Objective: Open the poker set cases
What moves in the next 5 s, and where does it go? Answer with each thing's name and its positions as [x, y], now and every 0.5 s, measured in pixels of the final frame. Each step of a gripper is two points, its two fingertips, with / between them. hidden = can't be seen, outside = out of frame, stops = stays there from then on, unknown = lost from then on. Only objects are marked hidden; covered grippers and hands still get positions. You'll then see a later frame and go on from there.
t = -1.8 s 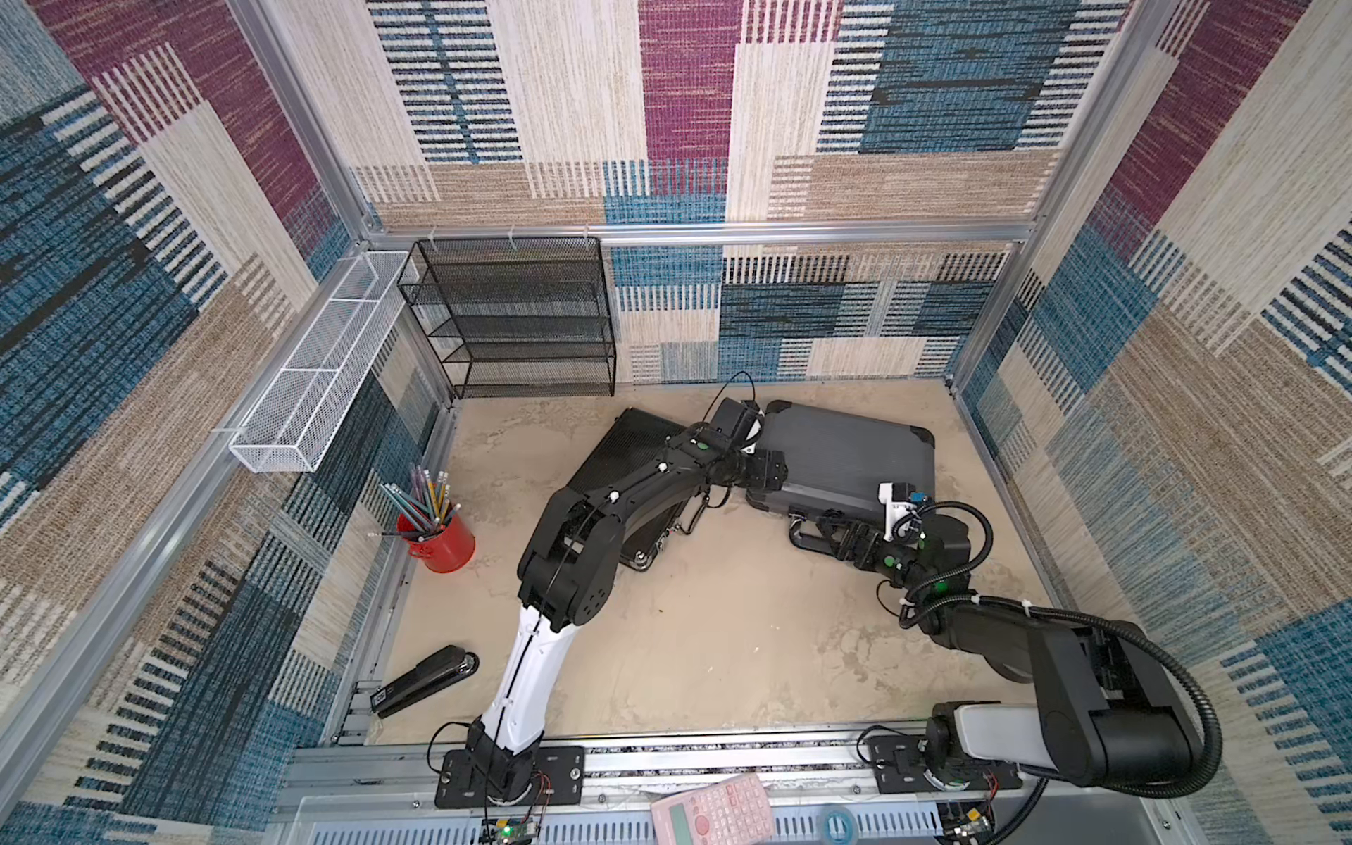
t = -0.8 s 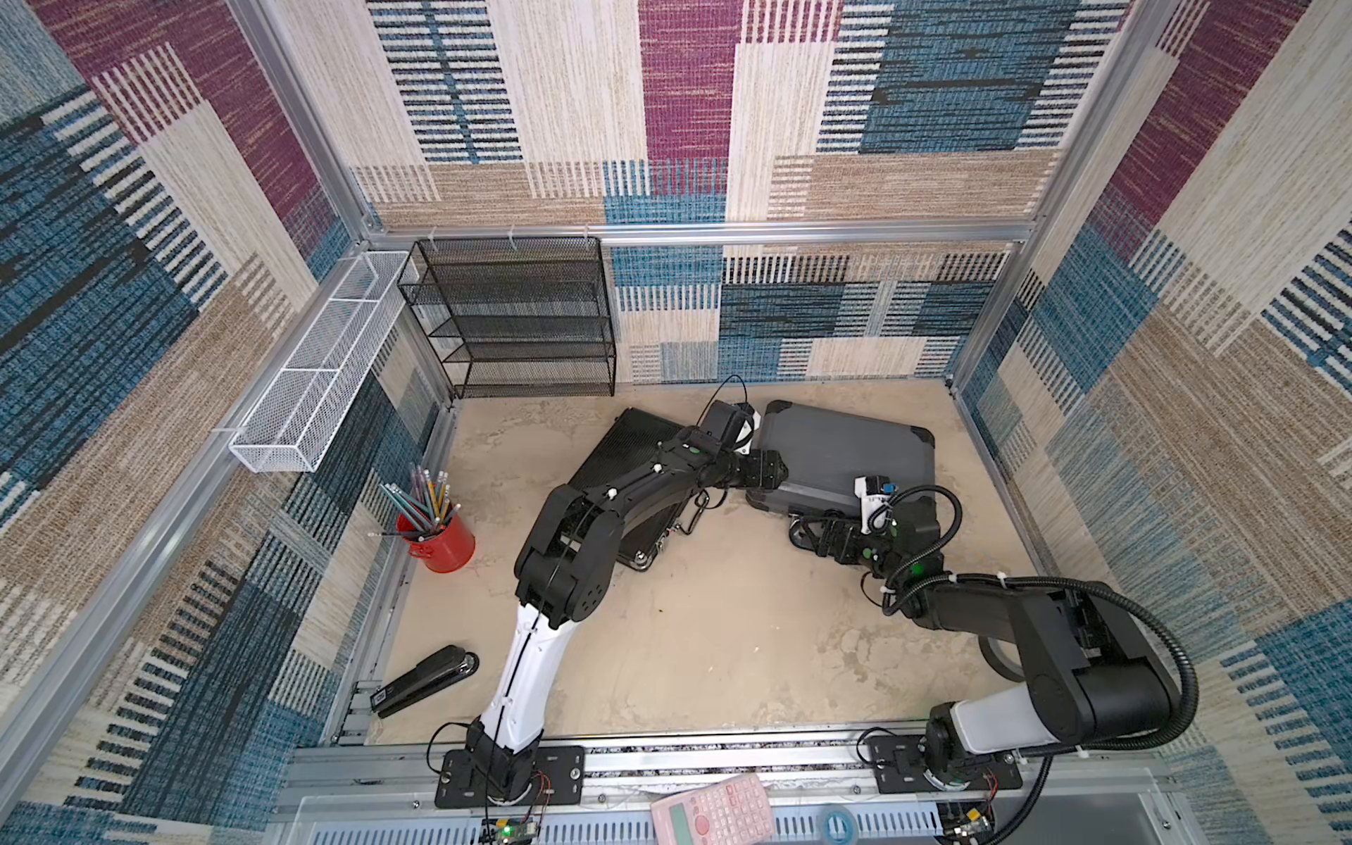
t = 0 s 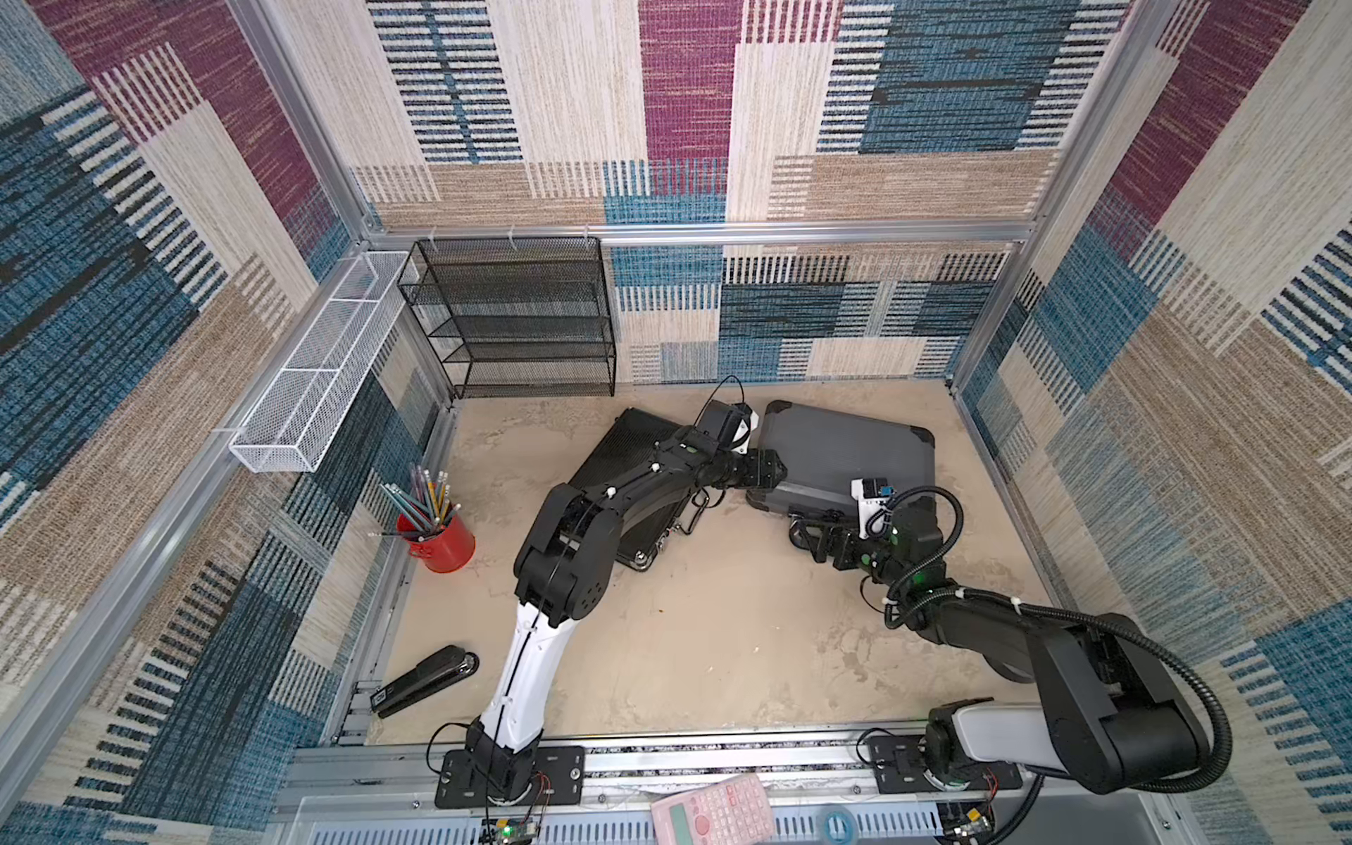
robot's right gripper: [800, 524]/[837, 521] [803, 521]/[843, 522] [804, 524]/[844, 528] [835, 506]/[879, 513] [884, 502]/[929, 518] [916, 504]/[957, 530] [917, 510]/[951, 537] [916, 503]/[944, 529] [914, 493]/[935, 517] [912, 489]/[928, 514] [916, 497]/[940, 524]

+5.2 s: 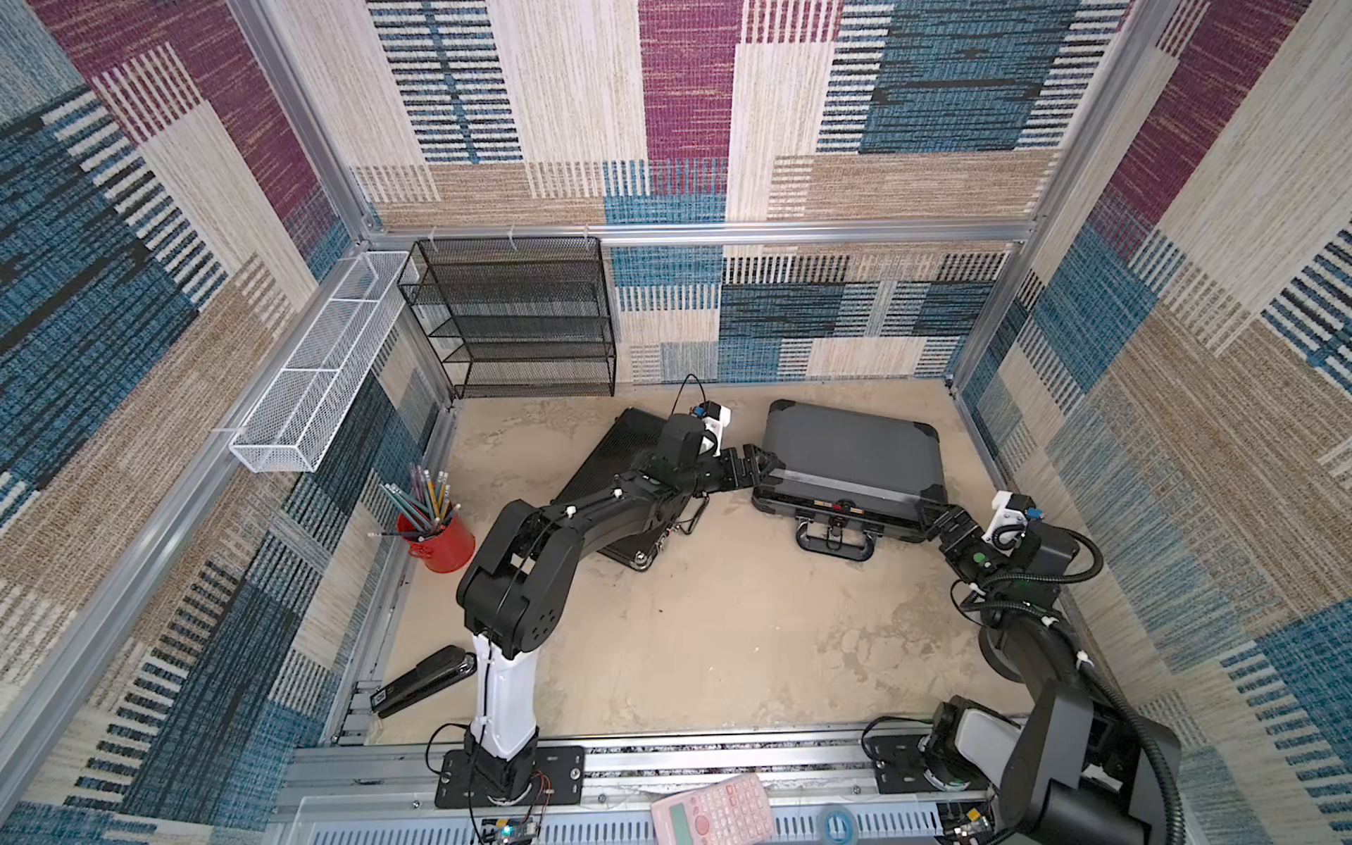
grey poker case: [847, 471] [847, 471] [847, 471] [848, 469] [849, 468] [849, 465] [849, 465] [870, 475] [875, 480] stops
robot's left gripper: [742, 467]/[776, 460] [735, 471]/[771, 462] [729, 474]/[764, 465] [724, 482]/[759, 480] [734, 483]/[766, 488] [747, 485]/[771, 490] [760, 484]/[769, 486] [779, 498]/[787, 500] [787, 512]/[794, 514] [780, 527]/[787, 528] [779, 531]/[786, 531]
robot's right gripper: [919, 502]/[942, 532] [912, 498]/[930, 526] [914, 488]/[925, 516] [921, 450]/[931, 476] [913, 418]/[924, 443] [911, 410]/[923, 435] [911, 405]/[924, 430] [917, 404]/[933, 431] [922, 413]/[940, 440] [919, 416]/[936, 442] [921, 402]/[938, 429]

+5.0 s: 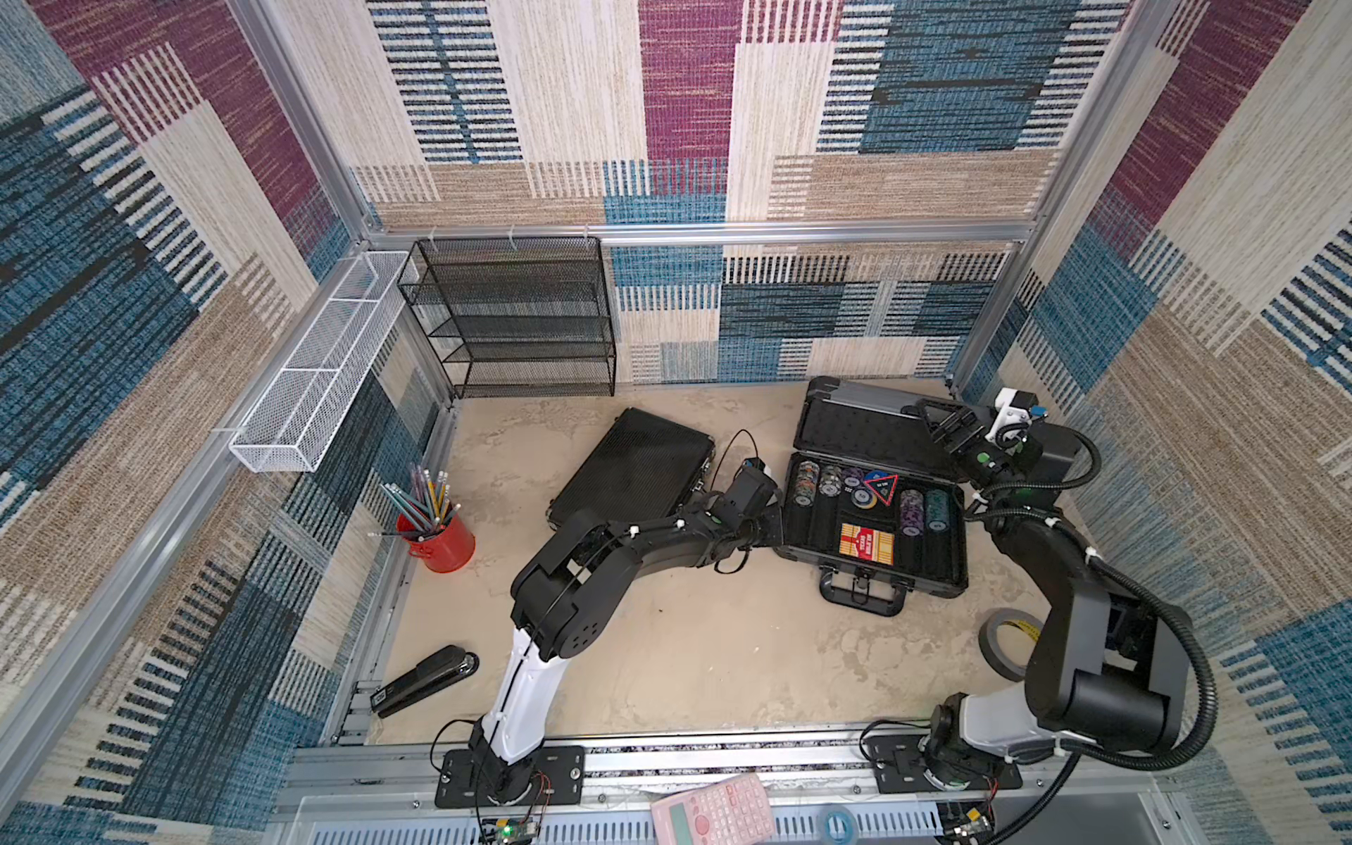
robot's left gripper: [779, 531]/[786, 531] [779, 531]/[786, 531] [779, 532]/[786, 531] [784, 532]/[790, 532] [787, 532]/[793, 532] [783, 536]/[795, 535] [764, 546]/[794, 543] [730, 523]/[780, 526] [674, 497]/[729, 500] [584, 501]/[639, 490] [529, 532]/[581, 509]
robot's right gripper: [921, 402]/[938, 429] [923, 391]/[941, 419] [926, 375]/[949, 404] [941, 325]/[966, 348] [923, 382]/[946, 404] [898, 447]/[930, 469] [891, 460]/[926, 482] [860, 467]/[893, 481] [808, 474]/[840, 482] [742, 476]/[774, 481] [702, 478]/[733, 483]

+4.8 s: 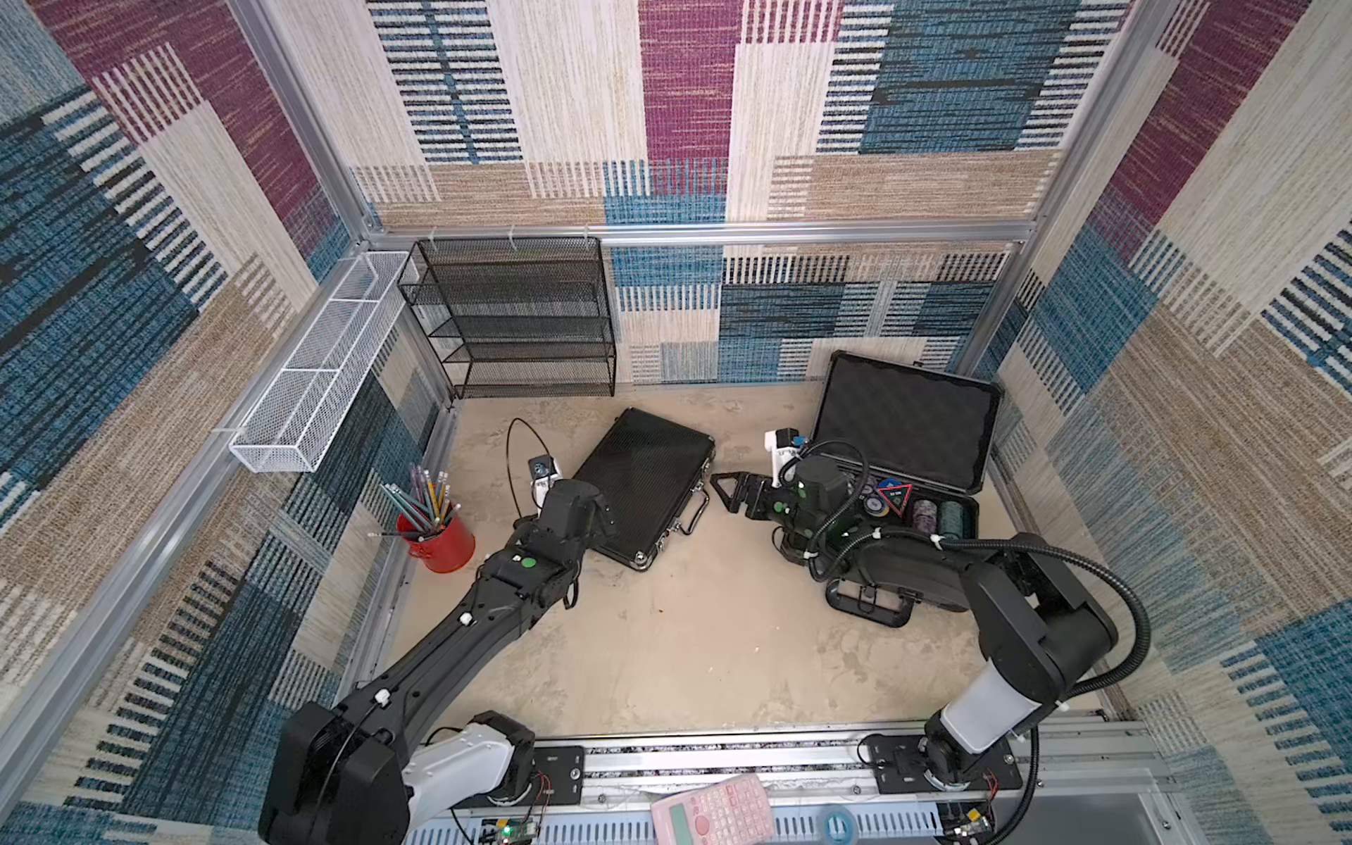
black poker case with silver handle: [632, 488] [632, 488] [632, 488] [632, 488] [632, 488] [632, 493] [639, 497] [650, 498] [660, 503] stops
robot's left gripper: [544, 518]/[599, 499] [530, 547]/[577, 519] [552, 555]/[592, 523] [568, 548]/[605, 516] [573, 541]/[609, 509] [574, 542]/[611, 511] [575, 535]/[610, 505] [576, 500]/[608, 475] [591, 491]/[622, 471] [584, 501]/[623, 477] [569, 515]/[609, 490]
robot's right gripper: [713, 477]/[744, 481] [693, 477]/[725, 482] [691, 450]/[726, 456] [682, 411]/[716, 413] [678, 425]/[704, 423] [686, 449]/[703, 446] [696, 476]/[719, 475] [700, 503]/[729, 508] [709, 520]/[741, 529] [707, 516]/[748, 527] [724, 521]/[764, 530]

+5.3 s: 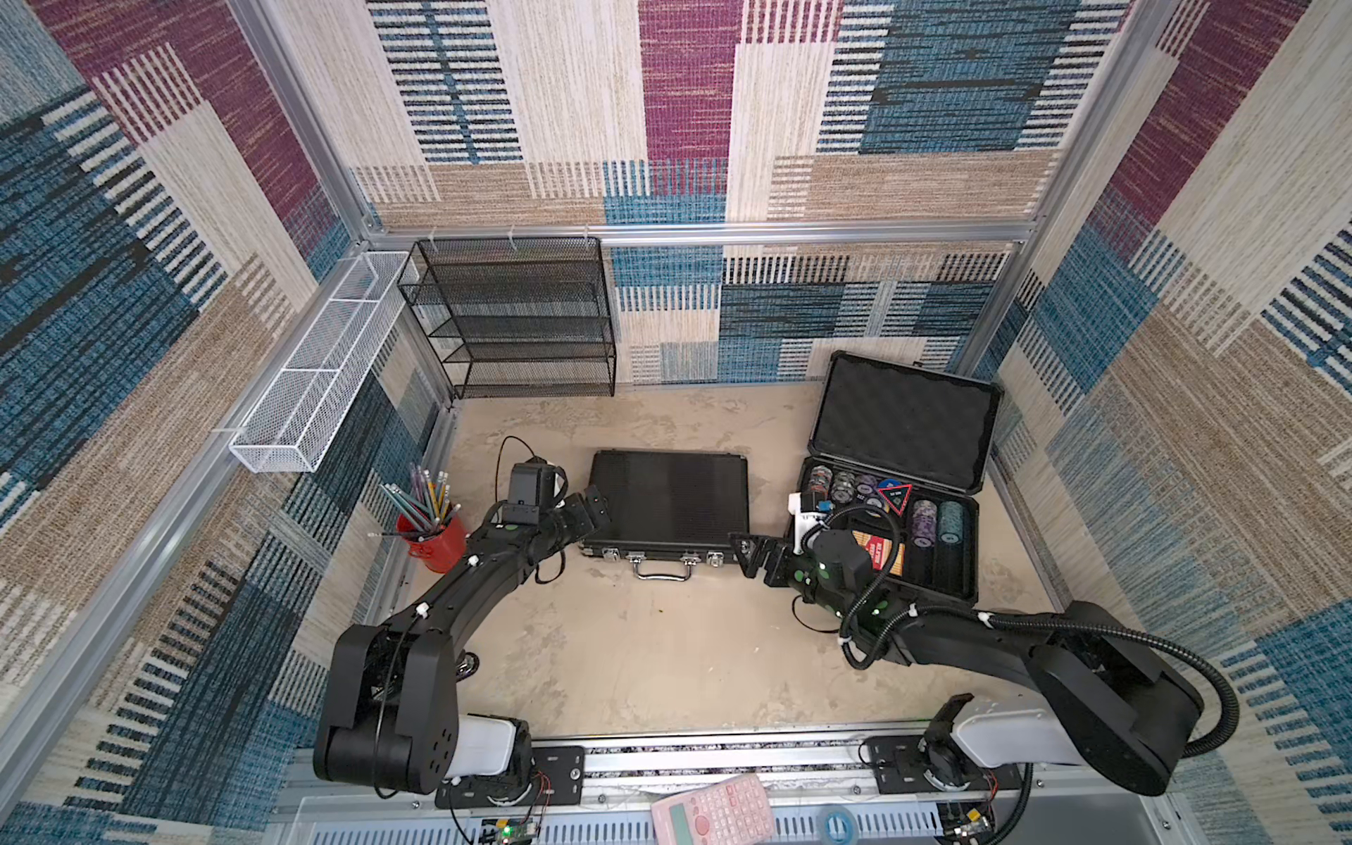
robot's left gripper: [568, 528]/[610, 503] [578, 529]/[619, 508] [581, 530]/[620, 509] [582, 530]/[621, 509] [583, 529]/[621, 509] [590, 529]/[626, 509] [594, 526]/[630, 506] [592, 524]/[629, 504] [593, 530]/[630, 510] stops
robot's right gripper: [731, 537]/[768, 541] [716, 570]/[749, 568] [700, 578]/[731, 576] [690, 577]/[720, 579] [690, 570]/[721, 576] [689, 567]/[720, 572] [692, 563]/[722, 568] [707, 555]/[740, 564] stops

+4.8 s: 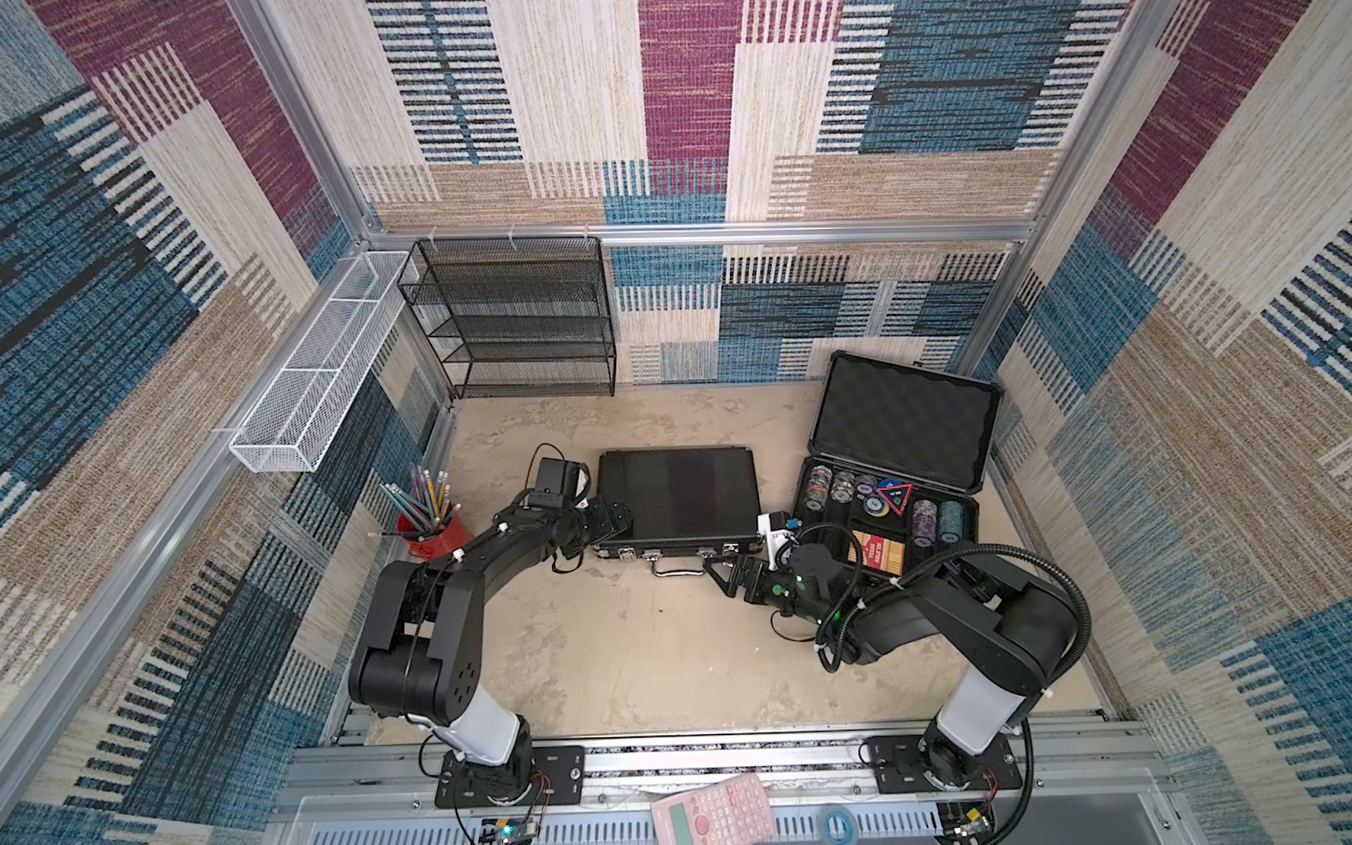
robot's left gripper: [594, 536]/[631, 516] [595, 536]/[631, 515] [587, 540]/[627, 519] [576, 539]/[619, 517] [583, 557]/[629, 538] [603, 564]/[647, 549] [621, 563]/[662, 550] [616, 566]/[656, 552] [613, 562]/[650, 547] [621, 564]/[655, 549] [626, 564]/[658, 550]
robot's right gripper: [705, 563]/[732, 568] [704, 552]/[726, 555] [703, 537]/[731, 540] [710, 514]/[747, 515] [717, 506]/[758, 511] stops

